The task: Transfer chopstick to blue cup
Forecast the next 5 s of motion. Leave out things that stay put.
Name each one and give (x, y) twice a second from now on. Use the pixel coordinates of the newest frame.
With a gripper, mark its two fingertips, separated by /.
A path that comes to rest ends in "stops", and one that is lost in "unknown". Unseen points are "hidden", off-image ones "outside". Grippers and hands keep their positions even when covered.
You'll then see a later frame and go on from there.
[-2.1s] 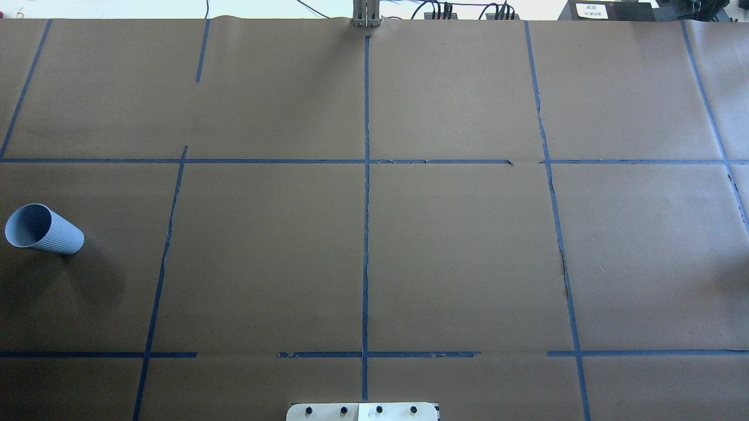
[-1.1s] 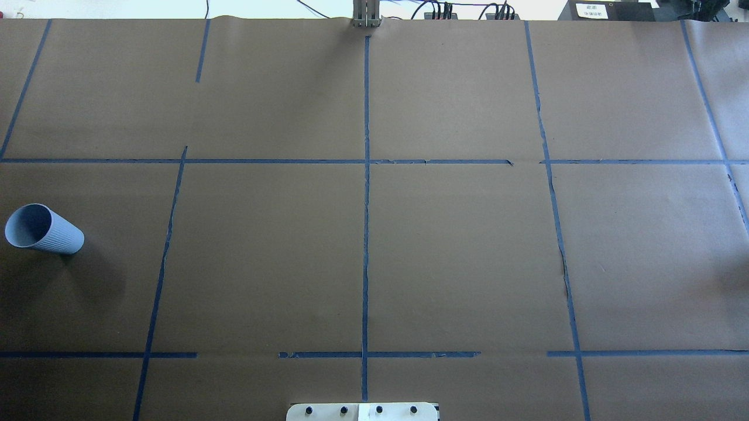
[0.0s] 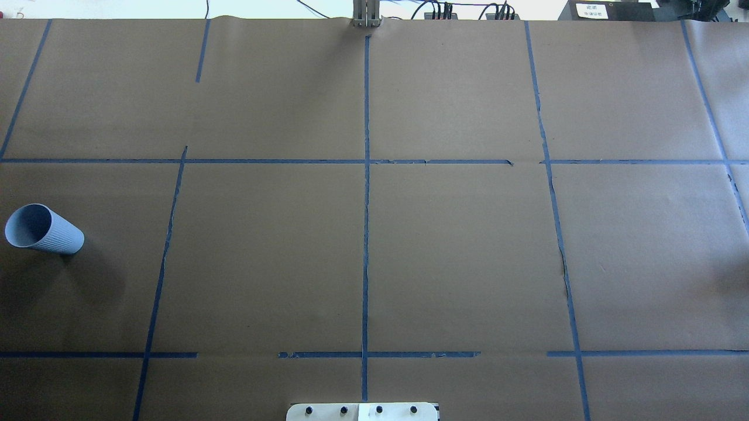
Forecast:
blue cup: (44, 230) (44, 230) (44, 230) (44, 230) (79, 225) (161, 212) (244, 200) (322, 205) (358, 214) (363, 218) (364, 219)
robot's left gripper: outside outside/(10, 214) outside/(32, 226) outside/(39, 232) (25, 234)/(27, 234) (50, 215)/(52, 215) (187, 194)/(189, 193) (317, 220)/(319, 219) (344, 223)/(346, 223) (343, 230)/(352, 227) (325, 223)/(363, 210)

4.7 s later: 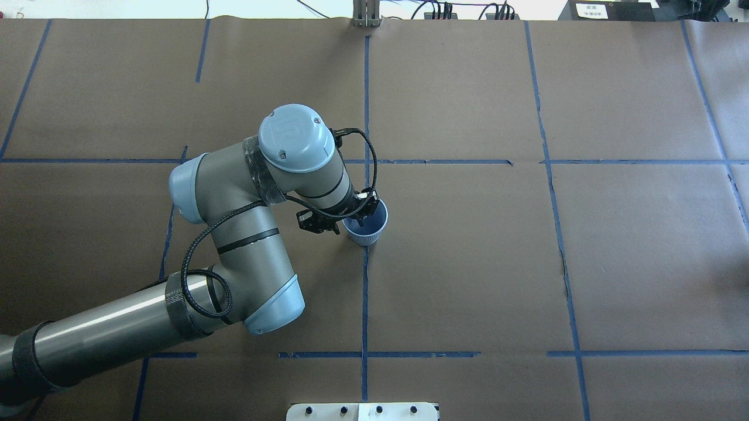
robot's left gripper: (338, 230)/(358, 223) (307, 220)/(353, 203) (259, 205)/(309, 188) (254, 201)/(304, 184) (254, 202)/(304, 185) (249, 204)/(300, 187) (242, 208)/(293, 191) stops

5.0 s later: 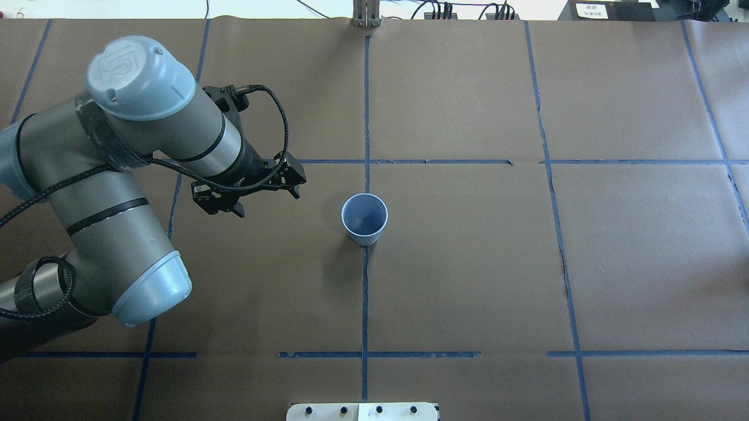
pink chopstick: hidden hidden hidden (689, 73) (514, 94) (417, 134) (384, 161) (369, 184) (359, 192) stops
robot's left gripper: (244, 212)/(294, 195) (244, 212)/(294, 195) (227, 213)/(277, 198) (181, 193)/(231, 184) (98, 164)/(151, 162) (39, 156)/(93, 157) (34, 157)/(88, 158) (34, 157)/(88, 158) (34, 157)/(88, 158) (21, 154)/(75, 154) outside/(0, 154)
robot's right gripper: outside outside outside outside (520, 46)/(525, 46) (416, 91)/(422, 91) (357, 141)/(362, 141) (350, 167)/(355, 167) (334, 168)/(371, 165) (371, 145)/(428, 142) (510, 109)/(565, 101)

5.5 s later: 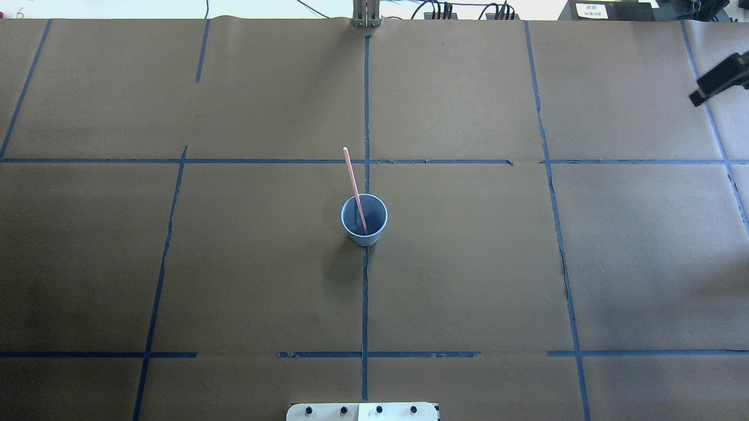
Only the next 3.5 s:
robot's right gripper: (682, 108)/(727, 94) outside outside outside stops

